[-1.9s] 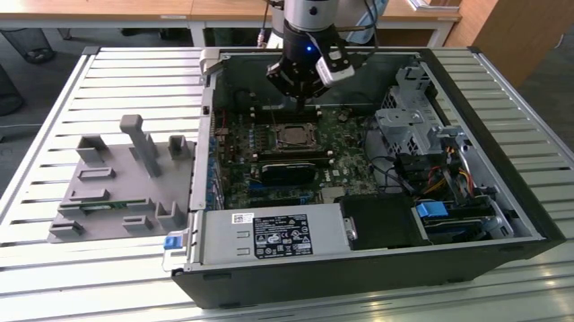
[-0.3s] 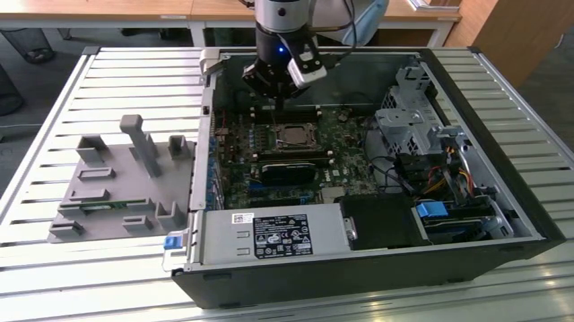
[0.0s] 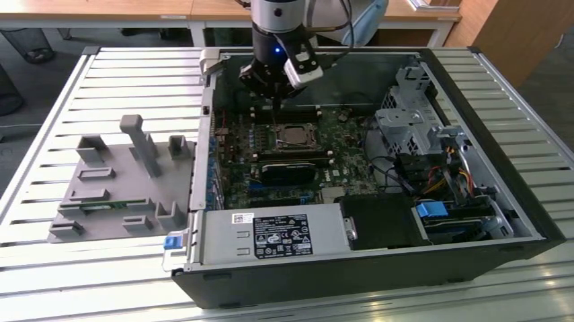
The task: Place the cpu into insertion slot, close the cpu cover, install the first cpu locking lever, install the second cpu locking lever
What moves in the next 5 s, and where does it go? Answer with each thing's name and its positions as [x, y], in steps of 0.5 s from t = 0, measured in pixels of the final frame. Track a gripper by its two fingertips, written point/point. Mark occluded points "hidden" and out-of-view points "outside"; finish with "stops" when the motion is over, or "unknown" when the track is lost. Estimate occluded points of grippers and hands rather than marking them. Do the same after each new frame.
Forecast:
gripper: [279, 127]/[279, 127] [273, 128]/[273, 128] [271, 128]/[270, 128] [268, 127]/[268, 127] [267, 125]/[267, 125] [267, 123]/[266, 123] [266, 122]/[266, 122] [268, 122]/[268, 122] [273, 121]/[273, 121] [279, 121]/[279, 121] [287, 120]/[287, 120]

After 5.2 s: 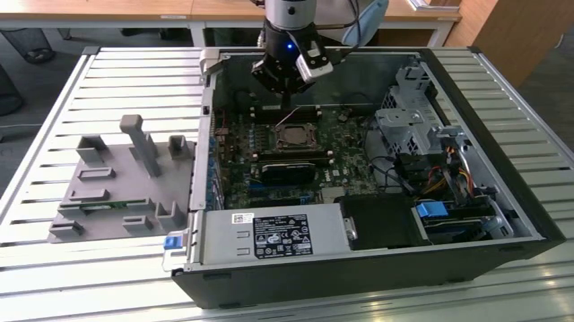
gripper: [288, 119]/[288, 119] [288, 119]/[288, 119] [289, 120]/[288, 120] [290, 121]/[290, 121] [293, 123]/[292, 123] [294, 124]/[293, 124] [294, 124]/[294, 124] [296, 124]/[296, 124] [298, 124]/[298, 124] stops

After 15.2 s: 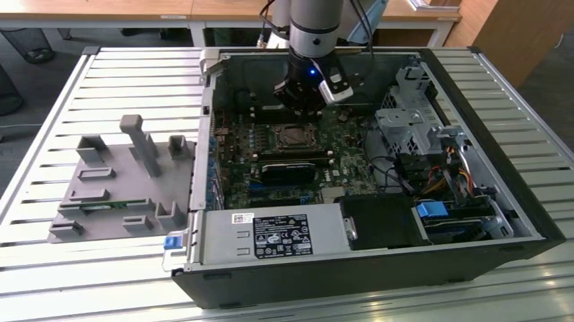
gripper: [307, 133]/[306, 133] [307, 134]/[307, 134] [307, 133]/[307, 133] [307, 128]/[307, 128] [308, 126]/[307, 126] [308, 129]/[308, 129] [309, 132]/[309, 132] [310, 135]/[310, 135] [311, 139]/[311, 139] [313, 144]/[312, 144] [314, 148]/[313, 148]

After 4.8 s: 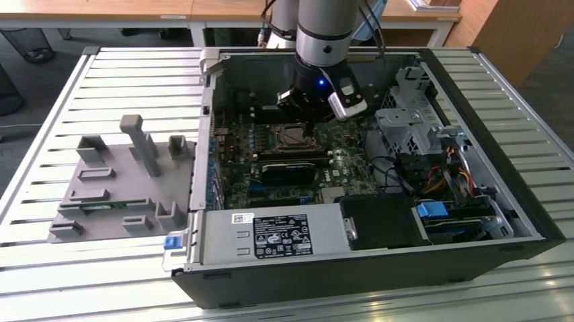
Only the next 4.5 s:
gripper: [313, 147]/[313, 147] [314, 150]/[314, 150] [314, 152]/[314, 152] [314, 152]/[314, 152] [310, 155]/[310, 155] [300, 157]/[300, 157] [297, 158]/[297, 158] [296, 161]/[295, 161] [292, 161]/[292, 161] [291, 163]/[291, 163]

